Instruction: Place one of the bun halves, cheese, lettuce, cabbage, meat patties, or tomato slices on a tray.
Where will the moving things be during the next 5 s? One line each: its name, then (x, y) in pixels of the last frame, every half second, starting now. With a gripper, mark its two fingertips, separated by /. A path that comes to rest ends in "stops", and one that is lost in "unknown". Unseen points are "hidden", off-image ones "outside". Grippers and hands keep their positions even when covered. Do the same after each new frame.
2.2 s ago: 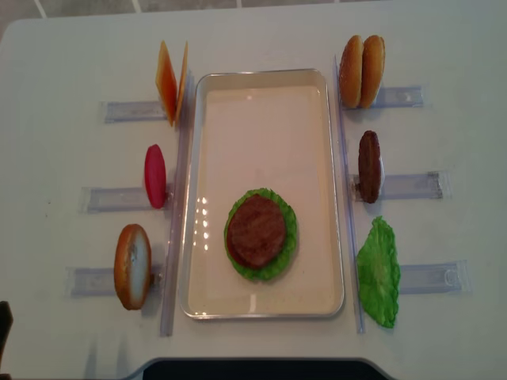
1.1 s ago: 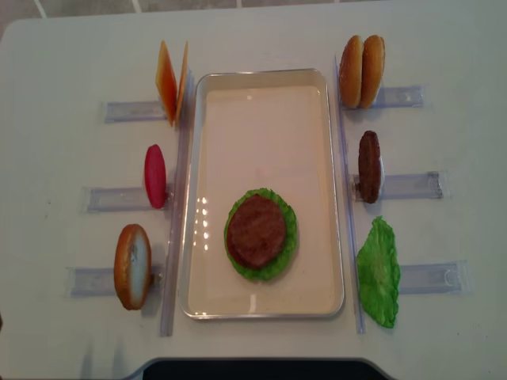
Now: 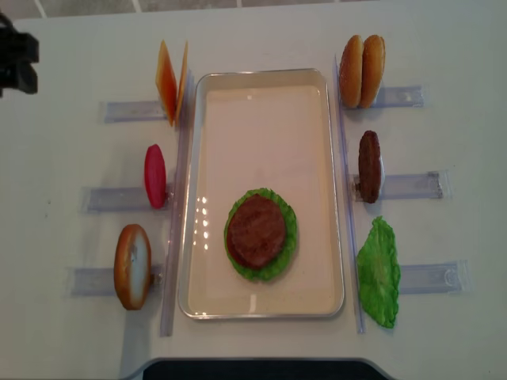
orange cheese slice: (181, 83) (181, 83) (181, 83) (181, 83) (181, 83) (181, 83) (181, 83) (181, 83) (181, 83) (178, 84) (171, 71)
black robot gripper: (34, 93)/(1, 97) (58, 34)/(27, 38) (97, 25)/(68, 26) (152, 32)/(124, 30) (183, 50)/(155, 48) (189, 63)/(162, 61) (196, 71)/(169, 69) (196, 81)/(170, 77) (194, 83)/(169, 79) (186, 86)/(170, 83) (173, 73)/(168, 72)

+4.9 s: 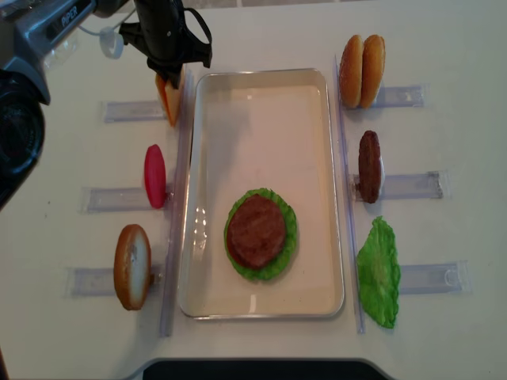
orange cheese slice: (174, 85) (160, 28) (146, 8) (132, 64) (117, 119) (132, 149) (186, 151) (244, 168) (260, 176) (243, 180) (237, 187)
black robot gripper: (177, 88)/(172, 86) (161, 27)/(156, 25) (147, 2)/(142, 1) (132, 63)/(127, 64) (117, 124)/(113, 126) (133, 157)/(128, 160) (188, 159)/(183, 162) (243, 177)/(239, 181) (256, 183)/(252, 188) (236, 183)/(233, 188) (228, 191)/(226, 195)

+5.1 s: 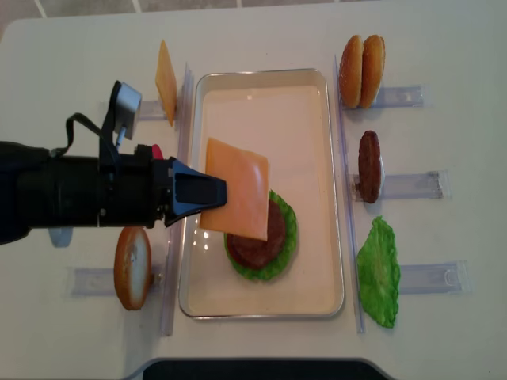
orange cheese slice: (235, 189) (251, 195) (254, 210) (256, 215) (258, 211) (259, 211) (256, 216) (254, 224) stops
black robot gripper: (226, 192)/(224, 197) (240, 196)/(239, 201) (245, 211)/(243, 215) (248, 216)/(246, 220) (250, 211)/(248, 215) (251, 212)/(249, 216) (250, 215)/(248, 219) (253, 223)/(246, 233) (251, 219)/(239, 232) (247, 208)/(232, 223) (225, 178)/(204, 189)

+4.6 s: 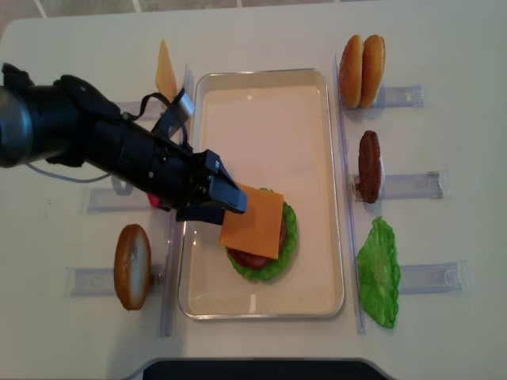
black robot gripper: (245, 203)/(230, 218) (217, 169)/(194, 178) (165, 161)/(133, 161) (95, 158)/(60, 159) (54, 156)/(17, 162) (31, 207)/(2, 218) (29, 264)/(0, 274) (28, 304)/(0, 311) (21, 302)/(0, 307) stops

